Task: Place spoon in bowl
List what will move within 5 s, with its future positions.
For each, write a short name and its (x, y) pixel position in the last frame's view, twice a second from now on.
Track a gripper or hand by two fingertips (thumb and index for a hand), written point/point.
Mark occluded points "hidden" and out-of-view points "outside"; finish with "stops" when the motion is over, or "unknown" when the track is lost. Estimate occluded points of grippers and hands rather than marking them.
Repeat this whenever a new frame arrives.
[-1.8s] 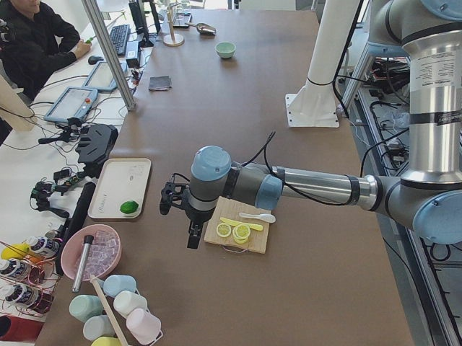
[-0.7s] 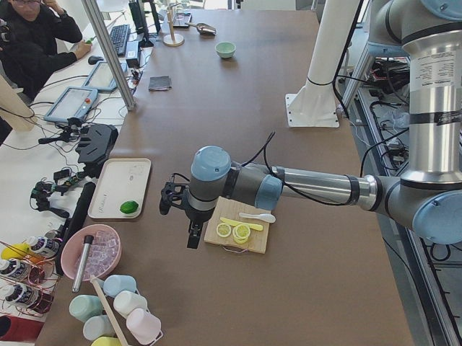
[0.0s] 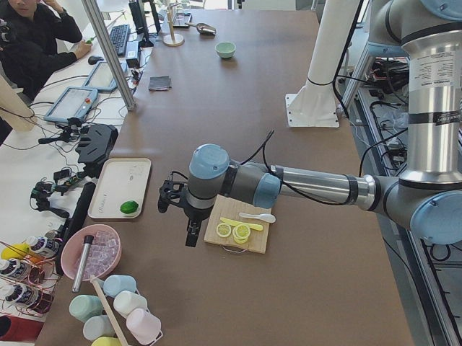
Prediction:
robot's left gripper: (190, 243)/(195, 217) (190, 242)/(195, 216) (190, 242)/(195, 216) (188, 239)/(194, 213) (177, 219)/(185, 195) (168, 188)/(179, 167) (175, 181)/(183, 161) (177, 181)/(184, 160) (177, 181)/(184, 160) (177, 180)/(185, 159) (176, 176)/(184, 155)
robot's right gripper: (240, 11)/(243, 5) (241, 11)/(243, 5) (241, 11)/(244, 5) (241, 11)/(244, 5) (237, 10)/(239, 4) (227, 13)/(228, 8) (228, 26)/(226, 22) (224, 36)/(222, 32) (223, 45)/(221, 41) (225, 50)/(224, 45) (225, 50)/(225, 49)

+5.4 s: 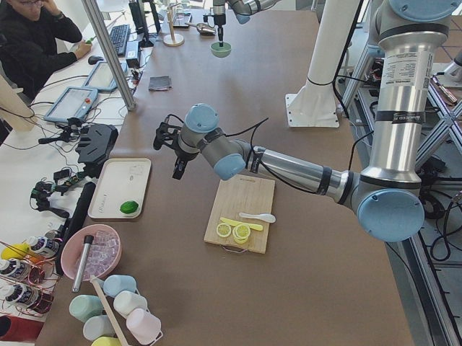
green bowl: (221, 49) (222, 70) (224, 91) (223, 100) (222, 105) stops
robot's left gripper: (176, 175)/(183, 154) (176, 178)/(183, 157) (174, 184)/(182, 163) (178, 183)/(186, 162) (191, 182)/(197, 162) (227, 195)/(229, 175) (253, 220)/(253, 200) (250, 217)/(252, 198) (249, 222)/(250, 204) (248, 218)/(249, 210) (248, 217)/(249, 211)
robot's right gripper: (221, 49)/(221, 49) (217, 66)/(217, 66) (225, 90)/(225, 90) (224, 98)/(224, 98) (214, 89)/(216, 85) (205, 72)/(208, 68) (209, 67)/(211, 63) (212, 69)/(213, 65) stops

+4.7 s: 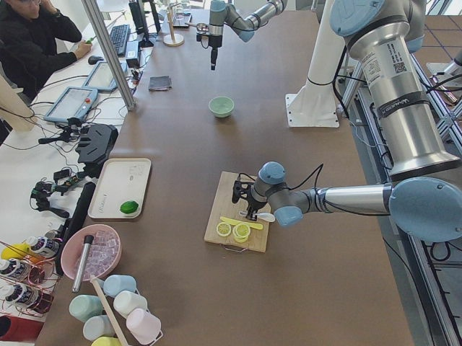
white spoon: (259, 216) (259, 216) (259, 216) (259, 216) (259, 214) (258, 208) (256, 193) hidden hidden hidden hidden
human hand on the left: (43, 4)/(40, 1) (49, 5)/(46, 1) (56, 8)/(53, 4) (65, 17)/(63, 12) (56, 12)/(54, 9) (44, 5)/(41, 1) (43, 6)/(41, 2) (44, 6)/(41, 2) (48, 8)/(44, 4) (50, 9)/(46, 5) outside
robot's left gripper: (248, 218)/(249, 211) (248, 217)/(249, 211) (248, 217)/(249, 212) (248, 217)/(249, 211) (248, 216)/(248, 212) (247, 210)/(248, 207) (240, 182)/(241, 178) (212, 130)/(213, 127) (206, 98)/(206, 95) (207, 91)/(207, 88) (204, 100)/(205, 97)
robot's right gripper: (212, 71)/(213, 67) (213, 72)/(214, 67) (214, 73)/(215, 68) (214, 74)/(215, 69) (214, 74)/(215, 70) (214, 74)/(215, 70) (214, 73)/(215, 69) (211, 62)/(212, 58) (211, 40)/(210, 35) (216, 31)/(214, 26) (217, 26)/(216, 21)

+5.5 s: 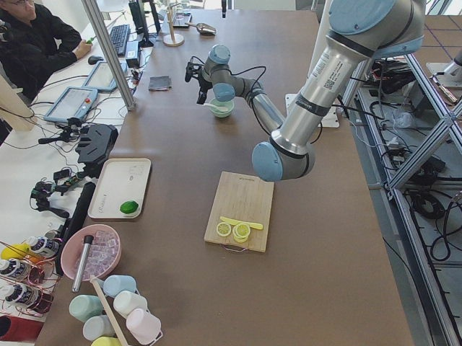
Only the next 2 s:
robot's left gripper: (199, 104)/(201, 90) (188, 131)/(198, 118) (174, 192)/(188, 176) (181, 224)/(191, 201) (187, 226)/(195, 202)
robot's right gripper: (224, 20)/(223, 14) (235, 14)/(235, 9) (240, 12)/(240, 6) (238, 10)/(239, 4) (234, 8)/(235, 3)

